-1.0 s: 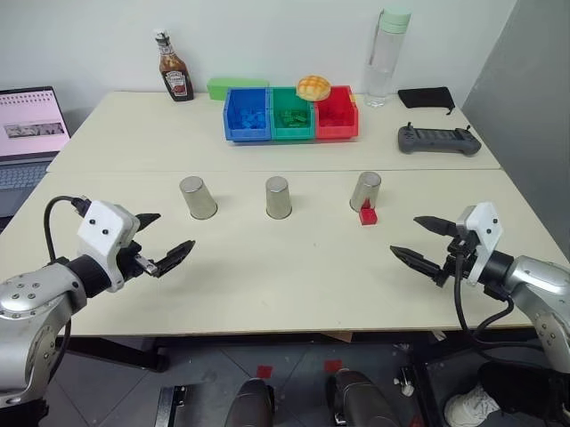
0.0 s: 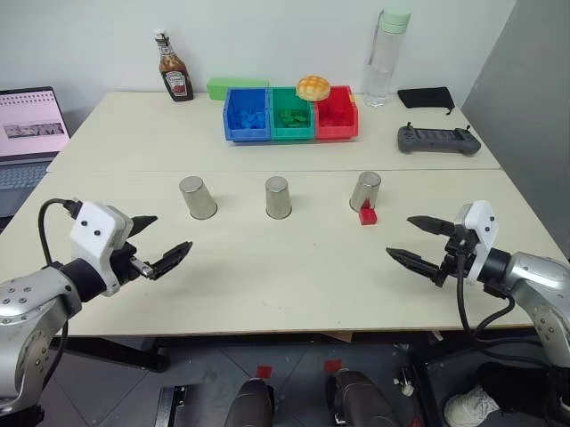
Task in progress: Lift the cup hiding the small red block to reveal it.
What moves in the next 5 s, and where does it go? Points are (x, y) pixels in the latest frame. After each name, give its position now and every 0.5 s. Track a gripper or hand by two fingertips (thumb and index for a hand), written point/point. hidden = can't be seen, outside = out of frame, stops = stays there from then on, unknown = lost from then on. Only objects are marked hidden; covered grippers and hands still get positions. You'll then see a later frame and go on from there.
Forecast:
steel cup: (365, 191) (364, 191) (360, 192) (371, 207) (286, 195) (283, 202) (282, 204) (282, 204) (282, 204) (282, 200) (245, 174)
steel cup: (278, 197) (278, 197) (278, 197) (278, 197) (355, 199) (361, 197) stops
small red block: (368, 216) (368, 216) (368, 216) hidden hidden hidden hidden hidden hidden hidden (284, 210)
left gripper: (159, 217)/(192, 242) (161, 220)/(195, 246) (163, 219)/(197, 246) (162, 212)/(194, 239) (168, 211)/(199, 238) (179, 211)/(209, 238) (226, 206)/(252, 230) (261, 189)/(285, 209) (278, 188)/(302, 208) (281, 187)/(297, 201) (247, 166)/(262, 175)
right gripper: (407, 219)/(386, 249) (406, 222)/(387, 252) (405, 222)/(387, 254) (404, 221)/(385, 253) (402, 221)/(381, 253) (389, 220)/(370, 253) (360, 225)/(344, 260) (359, 229)/(342, 263) (359, 226)/(341, 262) (356, 222)/(338, 260) (348, 219)/(330, 256)
hand on the right: outside outside (369, 198)/(345, 189) (380, 217)/(356, 206) (293, 203)/(272, 196) (424, 158)/(407, 153) outside outside outside outside outside
hand on the left: outside outside outside (265, 169)/(252, 153) (362, 213)/(347, 214) outside outside outside outside outside outside

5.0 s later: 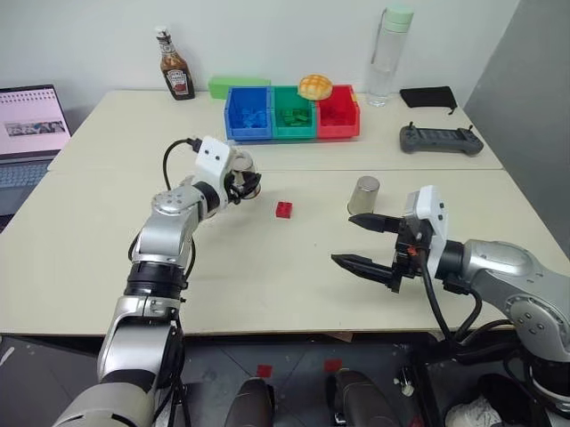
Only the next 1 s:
steel cup: (245, 174) (235, 195) (236, 197)
left gripper: (247, 166)/(262, 175) (234, 183)/(252, 192) (223, 165)/(255, 176)

